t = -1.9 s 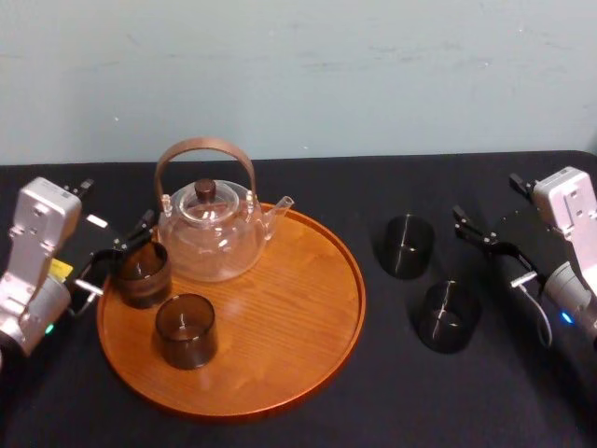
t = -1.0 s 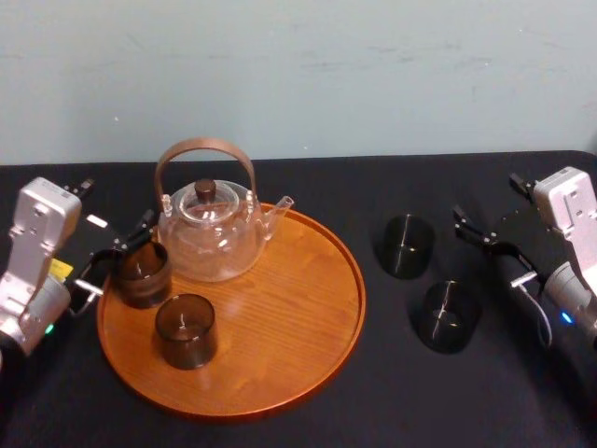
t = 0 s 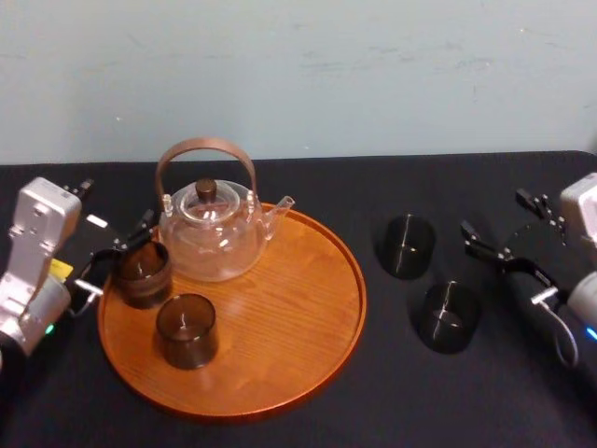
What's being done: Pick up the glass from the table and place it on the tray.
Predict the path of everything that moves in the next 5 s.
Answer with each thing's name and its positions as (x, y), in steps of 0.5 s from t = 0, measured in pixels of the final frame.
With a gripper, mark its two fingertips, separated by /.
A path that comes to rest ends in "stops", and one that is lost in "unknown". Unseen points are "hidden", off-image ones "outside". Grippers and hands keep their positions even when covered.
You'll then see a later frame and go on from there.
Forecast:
smoky glass cup: (449, 317) (449, 317) (449, 317) (449, 317) (449, 317) (449, 317) (449, 317) (448, 317) (447, 317) (439, 304) (429, 288)
robot's right gripper: (466, 222)/(517, 193) (491, 264)/(541, 231) (491, 320)/(531, 279) (480, 335)/(517, 293) (458, 337)/(492, 294) (450, 329)/(485, 293) (438, 328)/(473, 292) (427, 326)/(460, 289) (427, 325)/(460, 289) (428, 323)/(458, 290) (427, 310)/(457, 277)

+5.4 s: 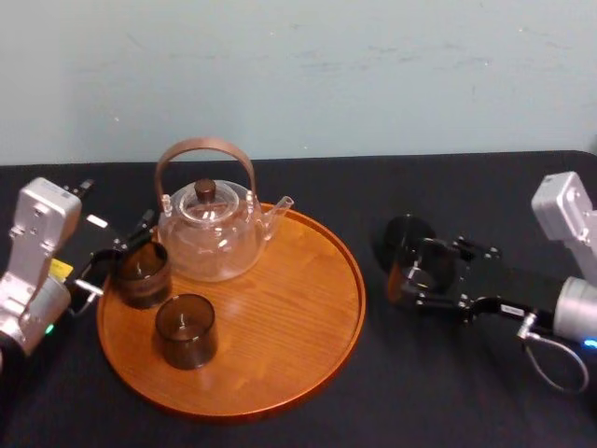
smoky glass cup: (422, 274) (357, 280) (304, 289) (295, 312) (285, 334) (283, 341) stops
robot's right gripper: (404, 285)/(432, 246) (333, 277)/(358, 235) (281, 307)/(302, 261) (269, 338)/(289, 292) (266, 350)/(285, 305) (266, 353)/(285, 309) (266, 356)/(287, 308) (266, 356)/(288, 307) (277, 355)/(298, 306) (327, 352)/(347, 300) (391, 300)/(420, 258)

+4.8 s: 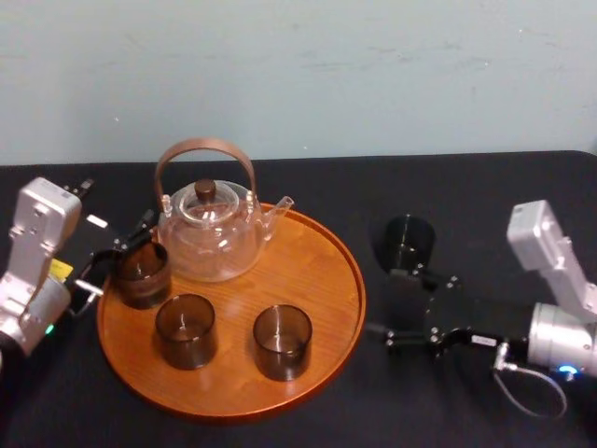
smoky glass cup: (407, 246) (407, 246) (407, 246) (407, 246) (407, 246) (407, 246) (407, 245) (407, 244) (408, 243) (406, 236) (386, 209)
robot's right gripper: (368, 322)/(392, 274) (420, 275)/(456, 242) (440, 265)/(479, 240) (425, 269)/(464, 244) (411, 257)/(450, 233) (401, 250)/(439, 227) (392, 247)/(430, 224) (392, 246)/(429, 222) (393, 244)/(427, 223) (393, 237)/(427, 215) (373, 204)/(407, 178)

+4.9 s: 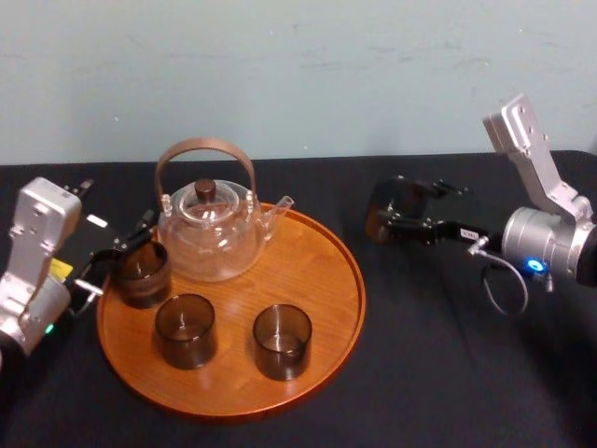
smoky glass cup: (396, 211) (348, 203) (311, 233) (310, 248) (309, 263) (309, 272) stops
robot's right gripper: (380, 211)/(414, 186) (333, 207)/(364, 176) (296, 239)/(324, 207) (291, 260)/(319, 229) (294, 273)/(321, 242) (295, 277)/(322, 247) (294, 279)/(324, 245) (294, 279)/(324, 245) (308, 282)/(338, 248) (355, 277)/(385, 242) (409, 217)/(451, 190)

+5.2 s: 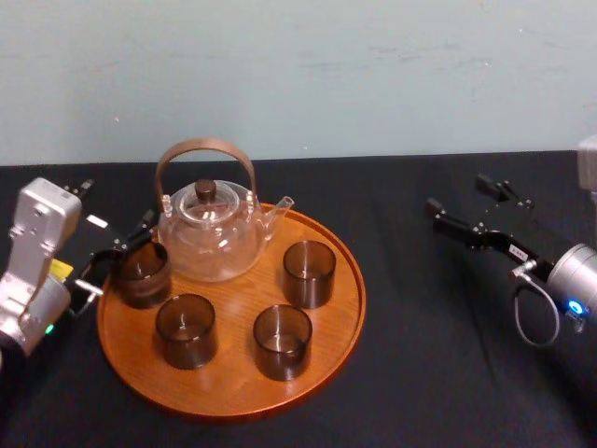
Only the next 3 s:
robot's right gripper: (432, 199)/(478, 179) (441, 210)/(490, 195) stops

